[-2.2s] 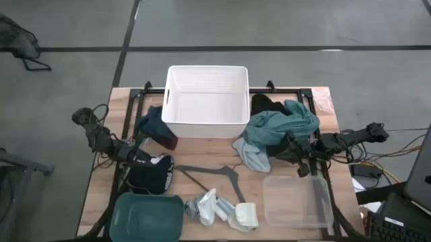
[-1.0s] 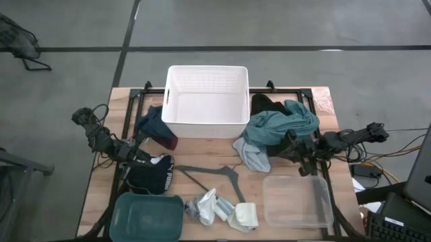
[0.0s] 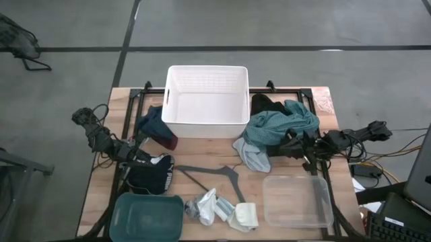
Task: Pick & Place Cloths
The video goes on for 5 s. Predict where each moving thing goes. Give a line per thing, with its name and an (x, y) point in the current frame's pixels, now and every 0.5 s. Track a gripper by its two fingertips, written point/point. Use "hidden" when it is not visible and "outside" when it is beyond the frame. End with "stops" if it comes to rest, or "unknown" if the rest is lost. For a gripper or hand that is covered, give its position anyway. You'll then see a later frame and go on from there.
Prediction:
white sock with blue stripes: (237, 214) (237, 214) (237, 214) (237, 214) (237, 214) (237, 214) (232, 207) (241, 196) (261, 191) (281, 198) (289, 206)
right gripper: (278, 150)/(277, 147) (271, 175)/(270, 173) (237, 193)/(236, 190) (224, 205)/(222, 196) (223, 211)/(221, 201) (223, 210)/(221, 205) (222, 202)/(221, 199) (246, 193)/(245, 189) (277, 189)/(277, 186) (303, 194)/(303, 190) (312, 201)/(312, 198)

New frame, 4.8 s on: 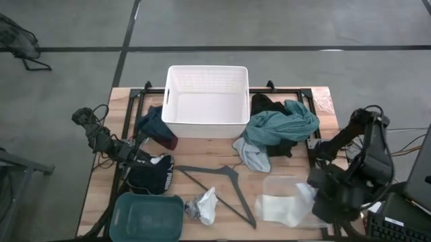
white sock with blue stripes: (286, 207) (293, 204) (296, 199) (292, 199) (287, 203) stops
right gripper: (312, 199)/(312, 196) (312, 204)/(311, 201) (303, 194)/(303, 190) (298, 194)/(298, 191) (294, 198)/(294, 193) (291, 201)/(292, 189) (280, 200)/(284, 185) (270, 198)/(276, 181) (253, 199)/(257, 179) (237, 202)/(239, 183) (220, 208)/(218, 193)

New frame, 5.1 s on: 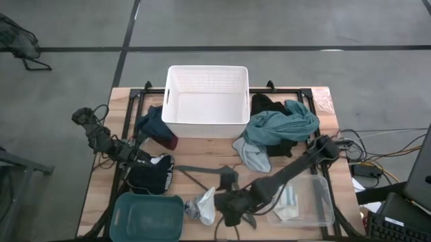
plain white sock: (207, 207) (207, 207) (207, 208) (210, 206) (234, 198) (271, 197) (285, 204) (292, 200) (293, 198) stops
right gripper: (216, 210)/(214, 195) (206, 214)/(203, 198) (205, 210)/(204, 204) (208, 205)/(207, 201) (232, 198)/(232, 195) (276, 191)/(276, 188) (292, 194)/(292, 191) (294, 196)/(294, 193) (292, 201)/(293, 190) (290, 204)/(291, 188) (284, 204)/(287, 186)

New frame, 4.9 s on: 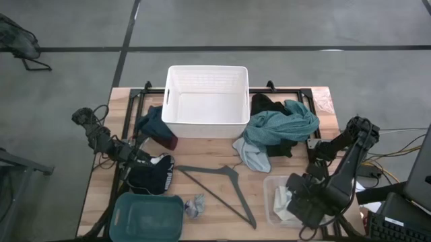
gray sock: (194, 206) (194, 206) (194, 206) (194, 206) (194, 206) (194, 206) (194, 206) (207, 201) (223, 194) (239, 188) (265, 197)
right gripper: (287, 204)/(289, 187) (275, 202)/(277, 185) (262, 200)/(265, 182) (250, 198)/(253, 180) (227, 204)/(228, 187) (205, 210)/(204, 194) (196, 213)/(194, 199) (209, 208)/(207, 197) (225, 201)/(225, 194) (242, 194)/(242, 190) (270, 199)/(272, 195)

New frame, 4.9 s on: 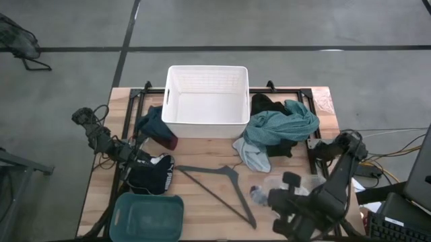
gray sock: (261, 196) (283, 200) hidden hidden hidden hidden hidden hidden hidden (287, 198) (287, 198)
right gripper: (267, 198)/(269, 195) (281, 200)/(283, 196) (281, 201)/(283, 195) (278, 203)/(285, 191) (276, 202)/(285, 188) (276, 200)/(284, 186) (275, 199)/(284, 185) (273, 195)/(283, 180) (269, 185)/(280, 171) (265, 175)/(277, 161) (262, 170)/(273, 155)

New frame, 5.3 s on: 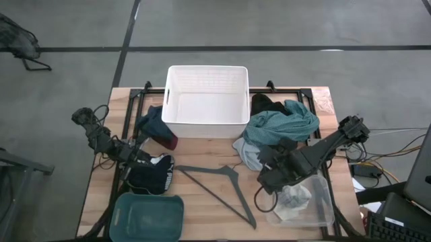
right gripper: (259, 167)/(270, 152) (257, 167)/(268, 152) (257, 167)/(267, 151) (249, 158)/(256, 142) (246, 154)/(252, 138) (245, 152)/(250, 136) (246, 148)/(251, 132) (248, 144)/(253, 132) (249, 142)/(252, 134) stops

